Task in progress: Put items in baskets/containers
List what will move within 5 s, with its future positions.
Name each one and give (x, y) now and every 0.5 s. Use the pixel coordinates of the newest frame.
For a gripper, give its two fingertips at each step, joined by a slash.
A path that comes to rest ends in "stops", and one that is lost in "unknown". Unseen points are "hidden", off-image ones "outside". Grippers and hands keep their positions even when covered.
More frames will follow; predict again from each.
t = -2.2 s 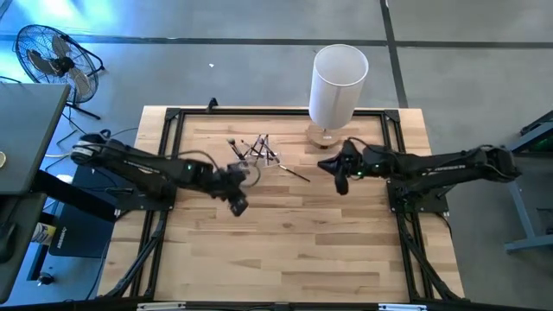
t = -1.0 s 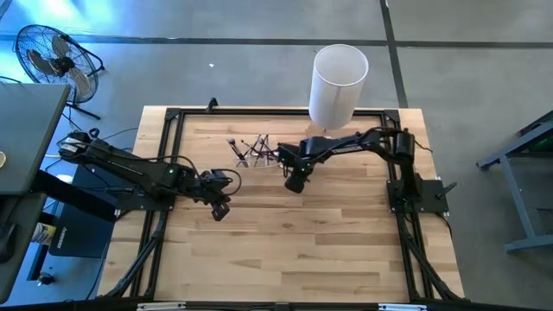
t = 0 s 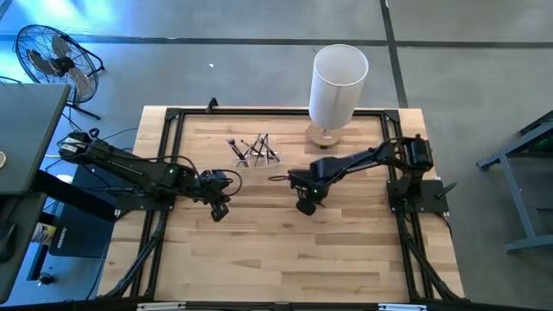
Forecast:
thin black makeup brush: (311, 196) (311, 197) (311, 197) (311, 197) (311, 197) (308, 192) (306, 187) (303, 182) (286, 165) (270, 147) (268, 149)
robot's right gripper: (316, 201)/(316, 200) (313, 203)/(317, 198) (294, 188)/(297, 183) (289, 188)/(292, 183) (297, 186)/(301, 181) (297, 189)/(300, 184) (297, 187)/(297, 187) (293, 172)/(293, 172) (271, 130)/(271, 130) (267, 134)/(267, 134) (270, 135)/(272, 132)

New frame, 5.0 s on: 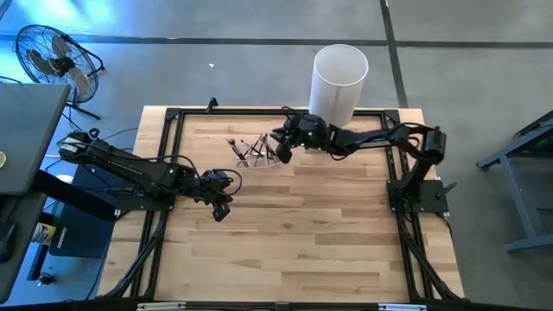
robot's left gripper: (233, 200)/(233, 200) (239, 193)/(239, 193) (251, 180)/(251, 180) (232, 164)/(232, 164) (225, 183)/(225, 183) (214, 187)/(214, 187) (218, 190)/(218, 190) (219, 181)/(219, 181) stops
robot's right gripper: (270, 135)/(272, 132) (292, 132)/(294, 127) (300, 174)/(300, 174) (303, 189)/(303, 189) (303, 187)/(303, 187) (302, 187)/(302, 187) (302, 188)/(302, 188) (305, 189)/(305, 189) (334, 194)/(334, 194) (348, 194)/(348, 194) (351, 189)/(351, 189)

